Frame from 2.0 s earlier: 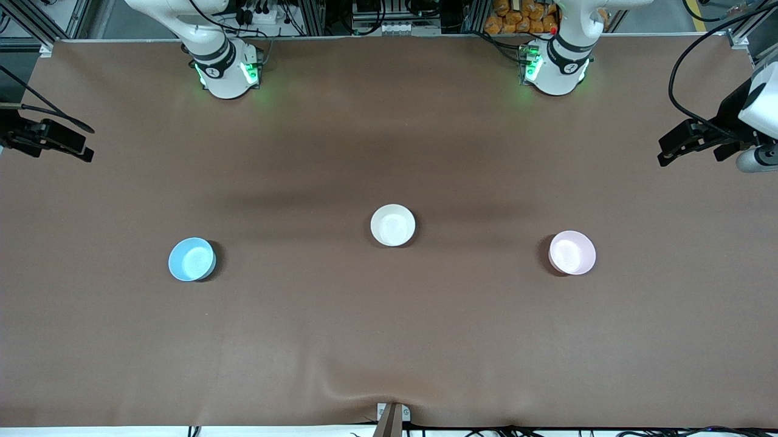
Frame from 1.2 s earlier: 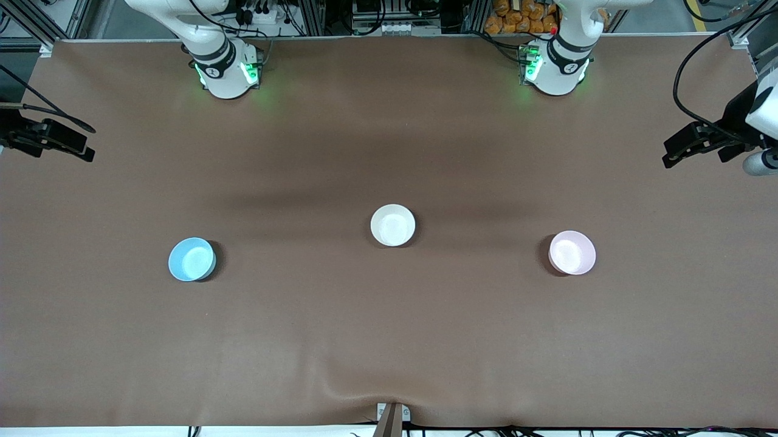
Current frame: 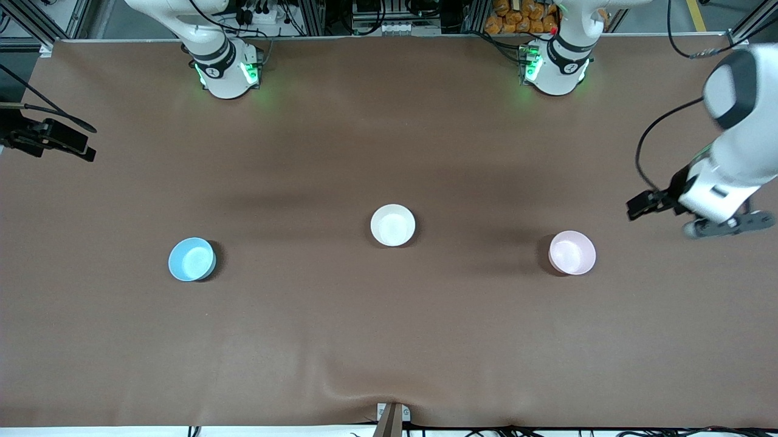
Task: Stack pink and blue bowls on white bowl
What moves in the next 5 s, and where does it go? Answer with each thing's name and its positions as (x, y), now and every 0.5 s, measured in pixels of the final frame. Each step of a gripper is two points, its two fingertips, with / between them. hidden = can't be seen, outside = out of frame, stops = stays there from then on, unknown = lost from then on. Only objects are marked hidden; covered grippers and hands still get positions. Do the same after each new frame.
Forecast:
pink bowl: (573, 252) (573, 252) (573, 252) (574, 251) (567, 255) (525, 252) (473, 246) (421, 240) (397, 230) (393, 223) (392, 220)
robot's left gripper: (631, 217)/(673, 211) (597, 248)/(632, 243) (590, 252)/(612, 249) (588, 249)/(595, 248) (588, 252)/(589, 252) (566, 259)/(567, 259) (491, 251)/(492, 251) (446, 242)/(447, 242) (416, 227)/(417, 227) (413, 220)/(414, 220) (412, 216)/(413, 216)
robot's right gripper: (45, 153)/(92, 157) (45, 153)/(93, 156) (45, 152)/(93, 156) (45, 152)/(93, 156) (45, 152)/(93, 156) (45, 153)/(92, 157) (47, 159)/(94, 163) (62, 198)/(107, 203) (64, 223)/(104, 231) (111, 250)/(146, 257) (139, 257)/(170, 263)

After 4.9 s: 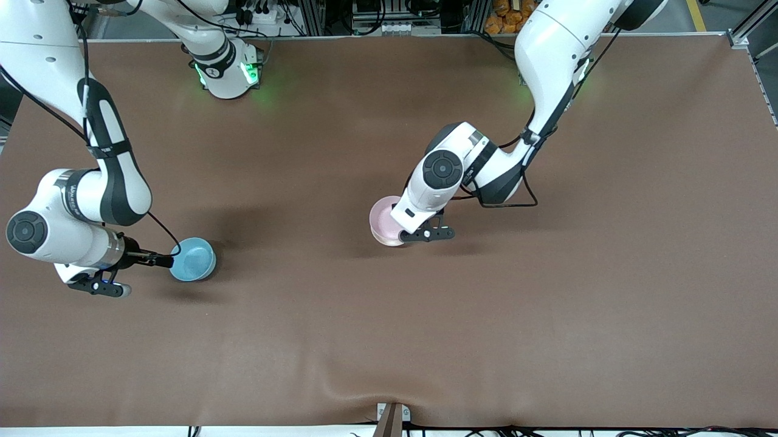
blue bowl: (192, 260) (192, 260) (192, 260) (193, 255) (201, 247) (209, 238) (251, 232) (305, 227) (360, 223) (384, 220) (392, 219)
robot's left gripper: (412, 216)/(412, 216) (407, 215)/(413, 214) (429, 232)/(461, 223) (543, 230)/(586, 217) (602, 214)/(648, 204) (617, 202)/(666, 194) (615, 202)/(663, 194) (620, 202)/(668, 194) (639, 201)/(688, 194) (642, 191)/(692, 183) (639, 184)/(688, 176)
robot's right gripper: (137, 257)/(169, 263) (152, 251)/(181, 258) (162, 249)/(185, 255) (176, 251)/(178, 251) (165, 252)/(165, 252) (168, 231)/(169, 231) (247, 221)/(248, 222) (307, 220)/(308, 221) (350, 212)/(351, 213) (370, 206)/(370, 206) (379, 206)/(380, 206)

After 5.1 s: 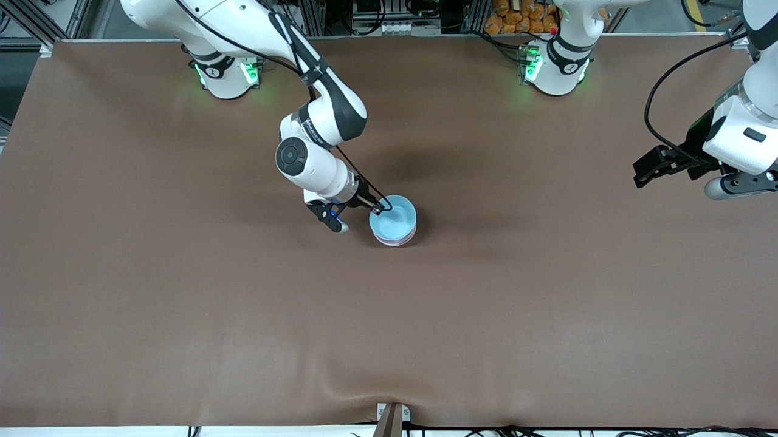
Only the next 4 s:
robot's left gripper: (639, 184)/(688, 176) (640, 186)/(688, 178) (640, 187)/(689, 179) (640, 187)/(689, 179) (638, 186)/(688, 179) (637, 185)/(686, 178) (631, 181)/(680, 175) (640, 176)/(691, 172) (644, 157)/(696, 153)
robot's right gripper: (379, 205)/(380, 206) (377, 205)/(384, 211) (357, 211)/(376, 231) (280, 218)/(306, 236) (186, 218)/(212, 234) (131, 201)/(164, 211) (68, 181)/(109, 184) (39, 159)/(88, 161) (45, 158)/(93, 161)

